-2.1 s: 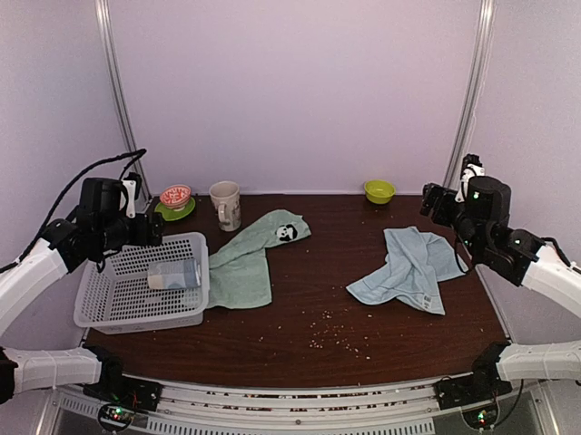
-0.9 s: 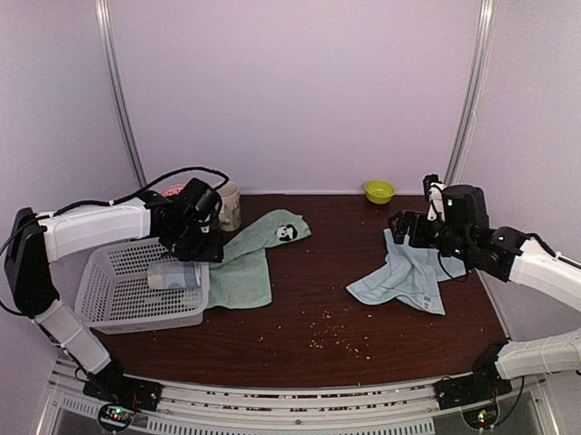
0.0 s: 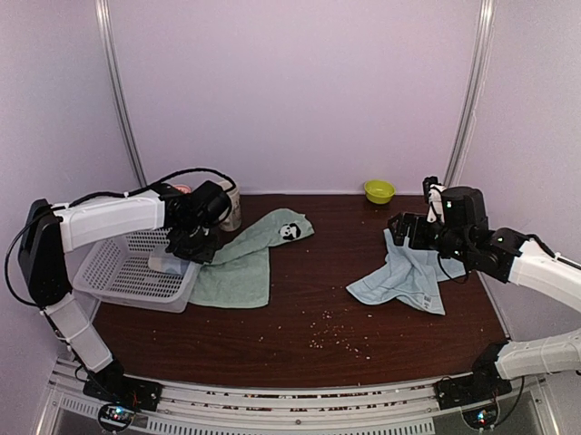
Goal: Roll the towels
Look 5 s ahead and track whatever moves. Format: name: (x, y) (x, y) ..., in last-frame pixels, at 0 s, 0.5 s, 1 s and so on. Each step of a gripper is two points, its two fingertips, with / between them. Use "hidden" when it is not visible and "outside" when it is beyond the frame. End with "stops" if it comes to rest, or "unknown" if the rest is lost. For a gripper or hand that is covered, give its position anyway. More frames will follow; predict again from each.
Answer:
green panda towel: (248, 262) (248, 262) (248, 262) (248, 262) (271, 276) (298, 290) (306, 287) (340, 206) (346, 300) (352, 275) (347, 307)
white plastic basket: (143, 268) (143, 268) (143, 268) (143, 268) (147, 264) (154, 259) (160, 256) stops
rolled blue and cream towel: (171, 260) (171, 260) (172, 259) (172, 259) (176, 256) (182, 253) (189, 250) stops
robot's left gripper: (196, 256)/(200, 257) (195, 257)/(199, 258) (198, 258)/(202, 259) (198, 258)/(202, 259) (198, 258)/(202, 259) (215, 249)/(219, 250) (209, 237)/(243, 240) (168, 213)/(203, 208) (198, 234)/(230, 233) (231, 243)/(262, 248) (248, 232)/(276, 238)
robot's right gripper: (389, 223)/(423, 226) (335, 255)/(364, 254) (260, 288)/(281, 284) (257, 299)/(273, 292) (300, 302)/(301, 301) (336, 300)/(337, 300) (340, 261)/(340, 261) (326, 148)/(326, 148) (381, 279)/(381, 279) (369, 226)/(370, 226) (361, 265)/(361, 265)

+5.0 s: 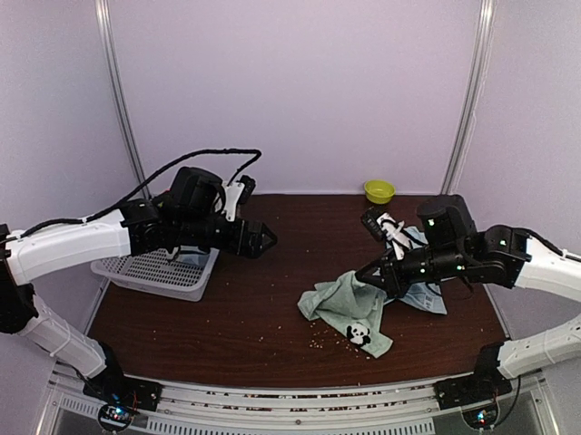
green panda towel: (347, 310) (334, 281) (320, 324) (320, 324) (320, 324) (333, 300) (397, 179) (388, 226) (377, 244) (369, 297) (366, 335)
robot's left gripper: (248, 233)/(276, 240) (214, 217)/(243, 224) (211, 228)/(242, 236) (219, 237)/(250, 245) (222, 242)/(253, 250) (221, 242)/(252, 249) (201, 211)/(232, 217) (223, 224)/(252, 233) (217, 197)/(246, 207) (262, 264)/(287, 277) (297, 309)/(314, 323)
robot's right gripper: (357, 275)/(357, 274) (294, 208)/(304, 203) (351, 278)/(371, 272) (362, 292)/(375, 292) (357, 298)/(367, 297) (365, 281)/(366, 281) (418, 148)/(419, 148) (401, 151)/(401, 151) (443, 75)/(443, 75) (415, 222)/(416, 222) (422, 234)/(423, 234)

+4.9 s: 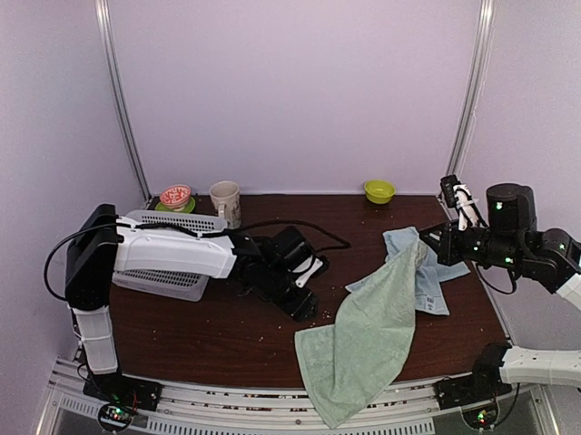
green panda towel: (366, 335) (367, 335) (368, 335) (359, 302) (332, 247) (313, 261) (324, 299) (323, 338) (324, 335) (326, 316) (328, 298)
light blue towel: (410, 271) (410, 271) (410, 271) (410, 271) (410, 271) (410, 271) (410, 271) (410, 271) (413, 266) (416, 260) (420, 254)
robot's left gripper: (297, 302)/(314, 315) (292, 325)/(306, 338) (302, 335)/(305, 337) (281, 298)/(281, 298) (217, 199)/(217, 199) (168, 196)/(168, 196) (232, 279)/(232, 279) (225, 287)/(225, 287) (255, 281)/(255, 281) (270, 273)/(270, 273) (278, 241)/(278, 241)
robot's right gripper: (422, 233)/(423, 233) (424, 236)/(424, 236) (426, 234)/(427, 234) (440, 218)/(440, 218) (449, 205)/(450, 205) (470, 197)/(470, 197) (425, 262)/(425, 262) (420, 284)/(420, 283) (389, 300)/(389, 300) (387, 279)/(387, 279) (394, 246)/(394, 247)

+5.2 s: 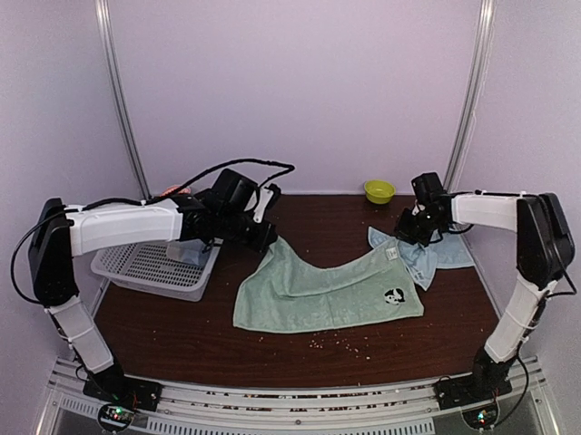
green panda towel: (329, 292) (335, 291) (331, 301) (328, 309) (328, 308) (328, 311) (327, 316) (327, 318) (327, 320) stops
robot's left gripper: (275, 238)/(275, 238) (259, 267)/(259, 267) (229, 269)/(229, 269) (242, 275)/(242, 275) (236, 265)/(236, 265) (239, 276)/(239, 276) (233, 287)/(233, 287) (227, 291)/(227, 291) (232, 307)/(232, 307) (233, 313)/(233, 313) (229, 314)/(229, 314)
robot's right gripper: (399, 235)/(399, 236) (419, 233)/(419, 233) (434, 242)/(434, 242) (420, 258)/(420, 258) (422, 261)/(423, 261) (418, 265)/(419, 265) (424, 277)/(425, 277) (424, 288)/(425, 288) (424, 288)/(425, 289) (426, 291)/(427, 291) (425, 295)/(425, 295)

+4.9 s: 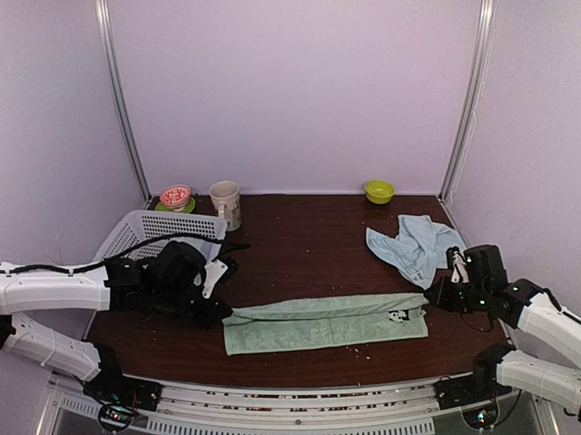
robot's left gripper: (230, 312)/(230, 312) (233, 325)/(233, 325) (230, 331)/(230, 331) (215, 317)/(237, 332) (235, 314)/(246, 317) (233, 316)/(233, 316) (235, 303)/(235, 303) (235, 298)/(235, 298) (229, 284)/(246, 288) (256, 290)/(269, 294) (252, 318)/(257, 320)
robot's right gripper: (425, 293)/(426, 294) (426, 297)/(427, 297) (424, 303)/(426, 304) (415, 290)/(435, 298) (399, 291)/(414, 295) (388, 307)/(403, 309) (389, 321)/(402, 321) (386, 335)/(399, 333) (381, 313)/(403, 310) (380, 317)/(399, 315) (380, 310)/(399, 306)

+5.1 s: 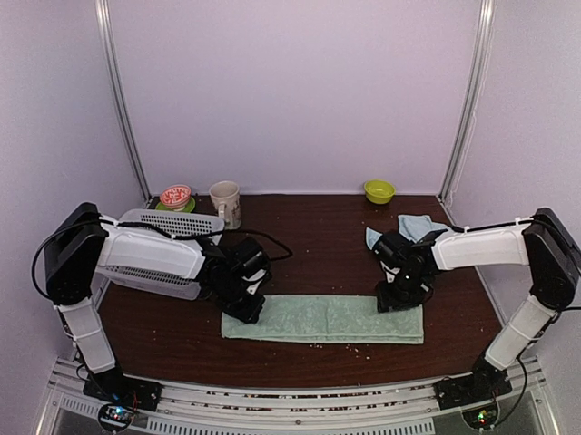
green panda towel: (322, 319) (322, 319) (321, 320) (322, 320) (322, 320) (321, 320) (327, 317) (334, 314) (329, 314) (320, 316) (310, 316)
robot's left gripper: (252, 319)/(256, 321) (253, 322)/(253, 323) (240, 314)/(256, 319) (242, 305)/(258, 311) (243, 301)/(259, 307) (244, 302)/(260, 307) (245, 300)/(261, 306) (246, 300)/(261, 305) (248, 304)/(261, 308) (251, 307)/(256, 308) (238, 292)/(243, 293)
robot's right gripper: (379, 308)/(399, 305) (397, 298)/(418, 304) (413, 316)/(429, 321) (415, 307)/(423, 307) (414, 302)/(427, 304) (411, 328)/(419, 331) (418, 316)/(420, 316) (429, 287)/(431, 287) (392, 288)/(394, 288) (352, 300)/(353, 299) (314, 299)/(315, 298)

